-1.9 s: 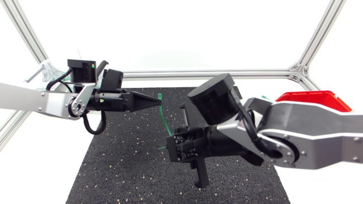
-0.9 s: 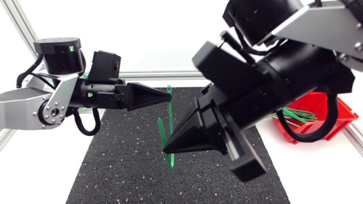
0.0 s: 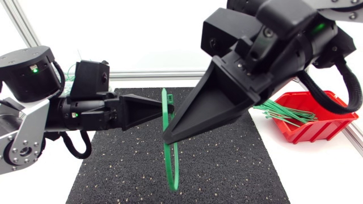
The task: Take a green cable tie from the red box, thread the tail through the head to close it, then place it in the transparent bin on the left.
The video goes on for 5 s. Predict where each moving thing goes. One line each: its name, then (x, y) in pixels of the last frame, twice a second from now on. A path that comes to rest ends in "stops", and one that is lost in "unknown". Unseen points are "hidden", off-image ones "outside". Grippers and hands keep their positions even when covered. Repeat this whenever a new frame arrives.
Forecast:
green cable tie: (170, 139) (169, 134) (168, 131) (168, 135) (171, 138) (174, 139) (175, 140) (176, 142) (177, 144) (177, 146) (178, 147)
robot's left gripper: (166, 111) (165, 111) (165, 110) (164, 110) (165, 111) (168, 116) (168, 116) (169, 117) (169, 119) (169, 121) (171, 122)
robot's right gripper: (174, 135) (173, 113) (169, 113) (167, 120) (174, 123) (176, 124) (177, 126) (177, 126) (178, 127) stops

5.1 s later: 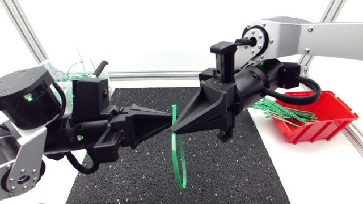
robot's left gripper: (171, 122) (171, 122) (172, 122) (172, 122) (172, 124) (173, 128) (172, 125) (175, 131) (174, 134) (173, 133) (170, 130)
robot's right gripper: (180, 128) (182, 127) (181, 130) (181, 131) (182, 130) (183, 126) (185, 123) (185, 122) (184, 122) (185, 121) (191, 117)

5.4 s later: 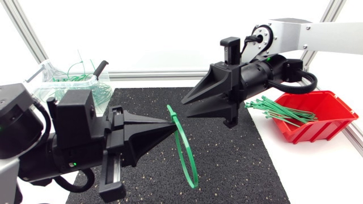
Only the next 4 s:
green cable tie: (184, 148) (184, 150) (184, 150) (182, 145) (180, 141) (177, 137) (171, 130) (138, 89) (96, 40)
robot's left gripper: (169, 130) (169, 131) (169, 131) (170, 131) (168, 129) (169, 131) (163, 122) (128, 79) (61, 28)
robot's right gripper: (191, 108) (177, 112) (177, 110) (176, 109) (169, 105) (170, 103) (183, 105) (204, 112) (217, 111)

